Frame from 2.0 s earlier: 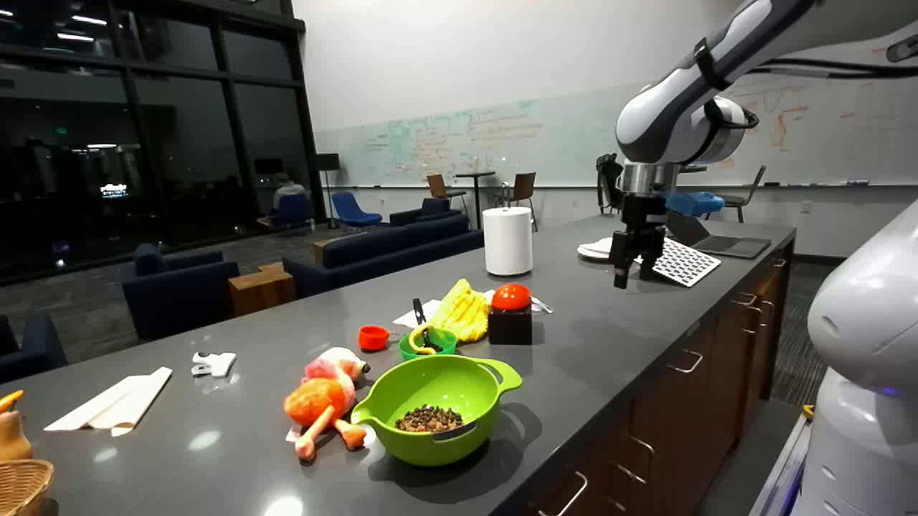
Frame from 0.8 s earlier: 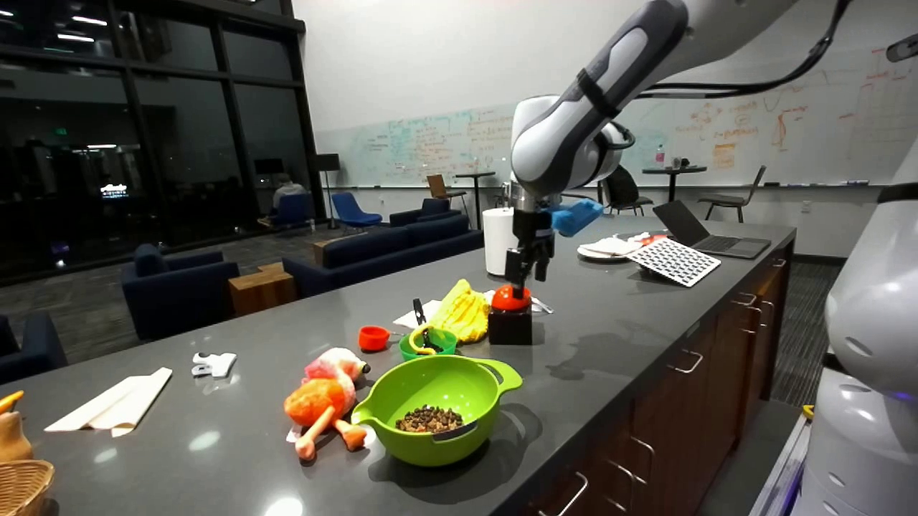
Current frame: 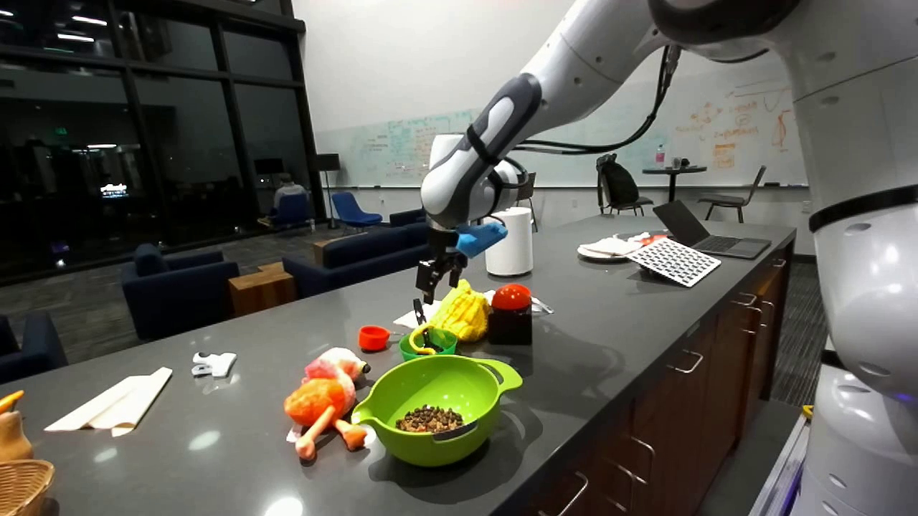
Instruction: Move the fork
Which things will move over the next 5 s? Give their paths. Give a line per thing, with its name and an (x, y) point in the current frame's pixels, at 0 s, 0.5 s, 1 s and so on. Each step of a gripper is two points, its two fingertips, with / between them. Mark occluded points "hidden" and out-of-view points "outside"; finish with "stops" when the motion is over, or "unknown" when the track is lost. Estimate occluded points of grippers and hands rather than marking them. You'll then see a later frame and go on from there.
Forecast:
gripper: (453, 287)/(430, 303) (420, 297)/(396, 312) (427, 299)/(402, 313) (432, 295)/(407, 309) (440, 300)/(413, 313) (440, 304)/(409, 316) (441, 306)/(409, 319) (441, 307)/(409, 320) (438, 308)/(404, 317) (439, 315)/(406, 320) (431, 324)/(419, 326)

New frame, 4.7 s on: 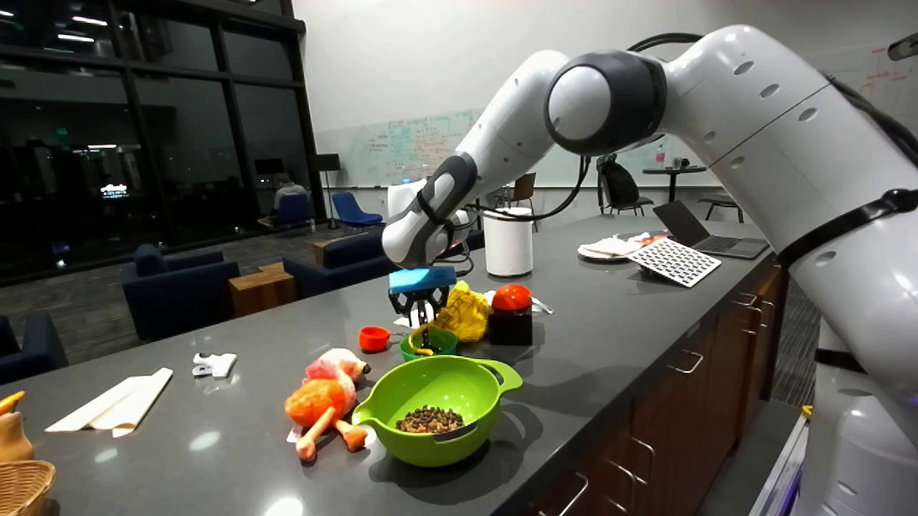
black fork: (425, 327) (420, 326) (415, 326) (411, 324) (410, 313) (417, 300) (440, 289) (473, 299) (501, 327) (519, 352) (518, 366)
curved yellow utensil: (420, 340) (426, 339) (433, 339) (438, 338) stops
gripper: (435, 320)/(412, 323) (427, 326)/(424, 326) (422, 325)/(421, 325) (416, 315)/(415, 315) (415, 298)/(415, 298) (421, 284)/(420, 284) (450, 260)/(450, 260) (474, 274)/(473, 274) (505, 299)/(505, 300) (524, 323)/(524, 323) (525, 341)/(524, 342)

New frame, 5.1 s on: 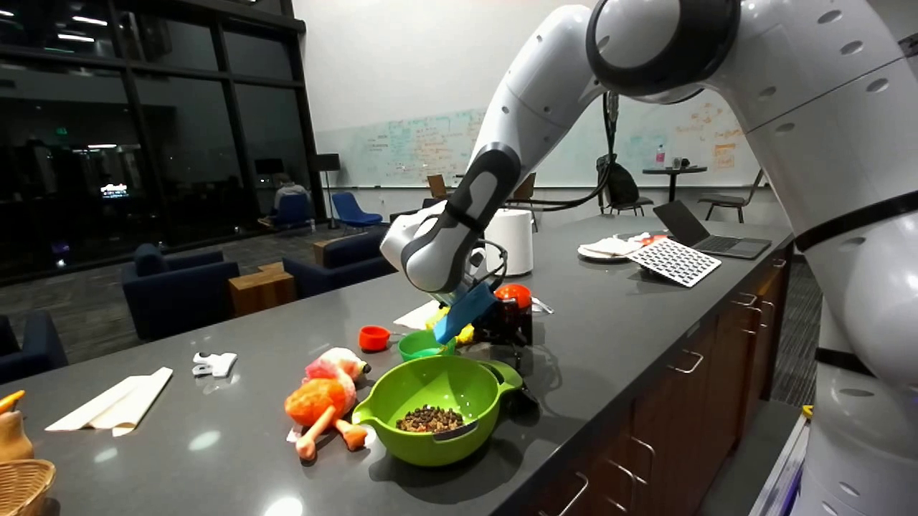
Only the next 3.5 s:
small green cup: (427, 347) (427, 347) (418, 349) (408, 351) (399, 353) stops
curved yellow utensil: (440, 341) (440, 341) (430, 342) (420, 342) (410, 343) stops
gripper: (524, 343)/(524, 343) (527, 341)/(516, 349) (527, 334)/(499, 353) (510, 336)/(476, 350) (467, 337)/(429, 338) (455, 328)/(418, 326) (451, 315)/(413, 313) (453, 295)/(412, 299)

